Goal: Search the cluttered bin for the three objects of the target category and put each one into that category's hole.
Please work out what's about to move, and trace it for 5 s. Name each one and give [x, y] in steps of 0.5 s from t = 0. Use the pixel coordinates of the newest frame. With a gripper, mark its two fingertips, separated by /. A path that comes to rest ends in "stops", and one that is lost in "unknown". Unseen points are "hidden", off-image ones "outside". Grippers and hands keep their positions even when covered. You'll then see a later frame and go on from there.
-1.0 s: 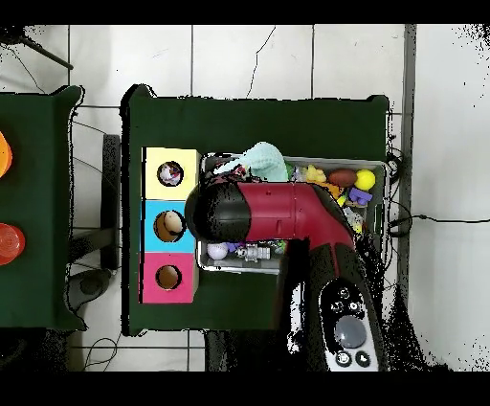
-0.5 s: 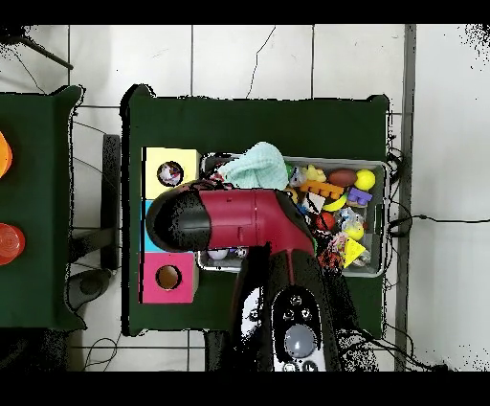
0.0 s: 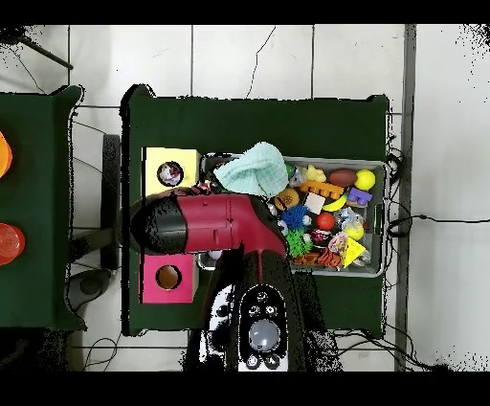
pink and red wrapped packet: [204, 188] [201, 187] hidden hidden hidden hidden hidden [185, 165] [165, 173] [157, 176] [171, 172]
gripper: [200, 196]/[200, 196] [197, 196]/[197, 196] [185, 186]/[185, 186] [167, 181]/[167, 181] [168, 167]/[168, 167] [188, 165]/[188, 165] [196, 162]/[196, 162] [188, 166]/[188, 166] [167, 179]/[167, 179] [153, 186]/[153, 186] [182, 177]/[182, 177]

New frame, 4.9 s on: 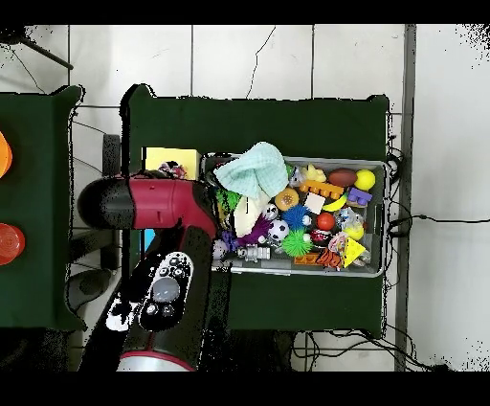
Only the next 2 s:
gripper: [176, 179]/[176, 179] [184, 176]/[184, 176] [184, 175]/[184, 175] [180, 174]/[183, 175] [170, 171]/[185, 174]

